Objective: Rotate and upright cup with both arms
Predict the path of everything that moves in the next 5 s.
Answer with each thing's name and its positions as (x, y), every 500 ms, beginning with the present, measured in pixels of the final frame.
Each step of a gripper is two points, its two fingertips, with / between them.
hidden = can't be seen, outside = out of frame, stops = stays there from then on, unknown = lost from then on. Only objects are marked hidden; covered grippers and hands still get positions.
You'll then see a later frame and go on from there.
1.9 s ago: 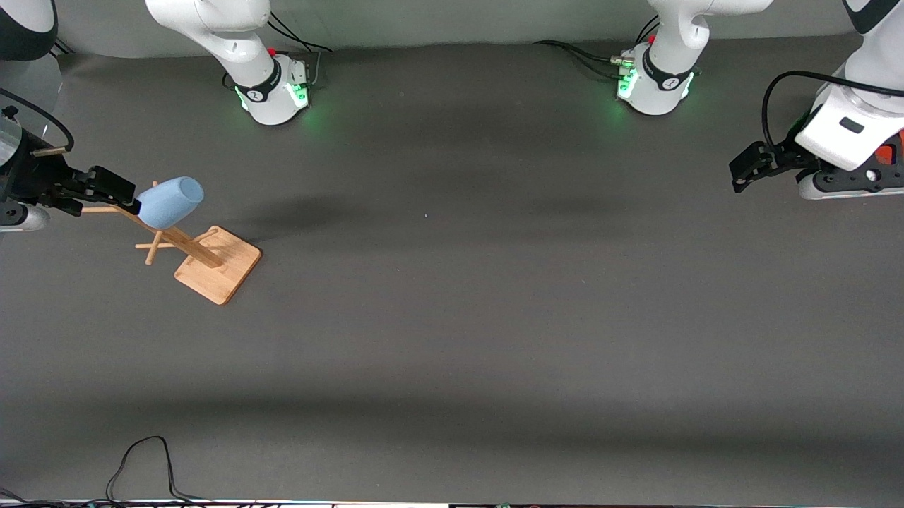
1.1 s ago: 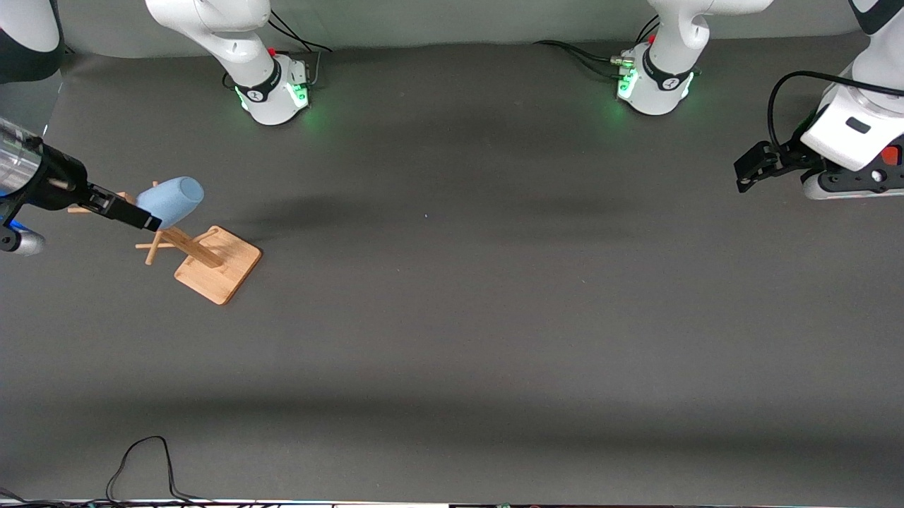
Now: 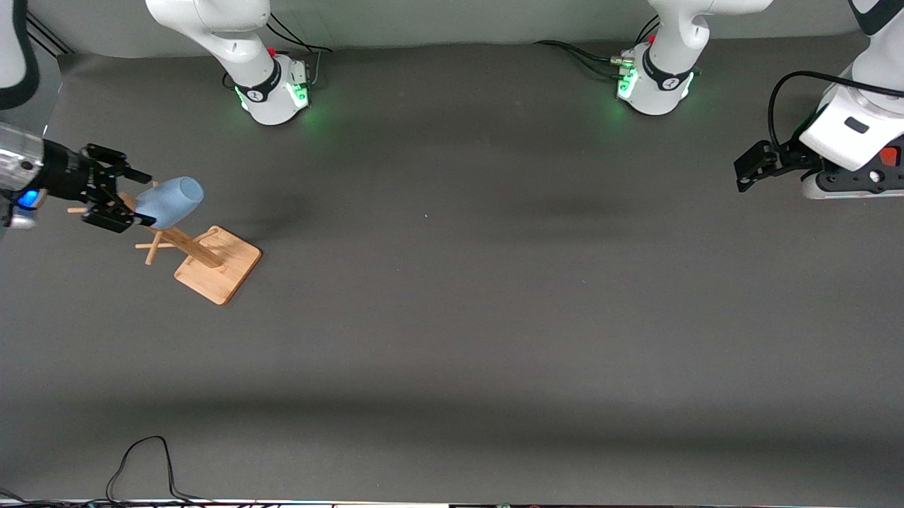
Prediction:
light blue cup: (169, 202) (169, 202) (169, 202) (172, 199) (171, 188) (224, 182) (330, 190) (416, 208) (468, 221) (480, 226) (484, 230)
robot's right gripper: (151, 182)/(155, 221) (172, 181)/(177, 219) (175, 185)/(179, 220) (177, 186)/(180, 217) (170, 172)/(172, 204) (219, 165)/(222, 198) (338, 170)/(348, 202) (417, 192)/(429, 224) (468, 208)/(476, 238) (479, 206)/(485, 232) (480, 211)/(486, 244)

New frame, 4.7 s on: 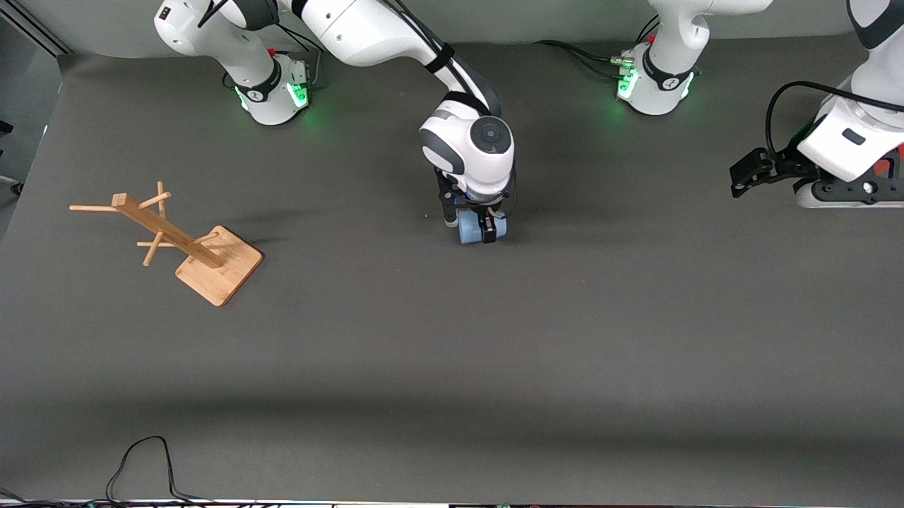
light blue cup: (482, 227) (486, 233) (490, 238) (490, 238) (490, 238) (491, 239) (493, 240) (496, 242) (498, 246) (494, 259) (493, 274)
robot's left gripper: (736, 192)/(794, 192) (713, 195)/(770, 196) (626, 215)/(679, 218) (501, 246)/(547, 245) (436, 239)/(468, 244) (453, 240)/(473, 255) (469, 240)/(484, 257) (488, 255)/(493, 259) (503, 254)/(506, 256) (516, 261)/(520, 261) (502, 282)/(506, 282)
robot's right gripper: (478, 208)/(484, 237) (475, 214)/(483, 248) (372, 223)/(392, 263) (242, 234)/(278, 262) (125, 227)/(166, 242) (102, 225)/(149, 234) (91, 224)/(140, 230) (95, 227)/(145, 232) (109, 228)/(160, 230) (101, 225)/(152, 228) (85, 224)/(134, 230)

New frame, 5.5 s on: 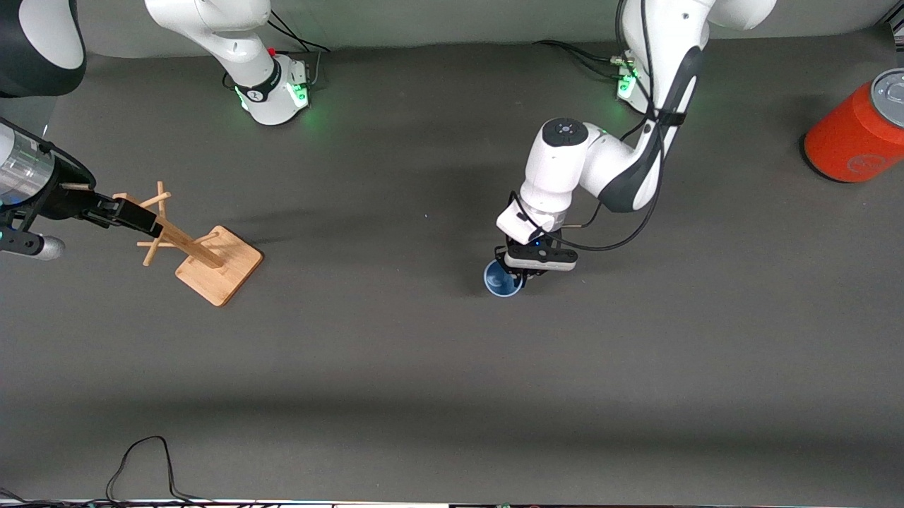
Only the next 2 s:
robot's left gripper: (515, 284)/(519, 284) (515, 289)/(522, 290) (507, 286)/(546, 285) (528, 268)/(578, 266) (682, 241)/(741, 235)

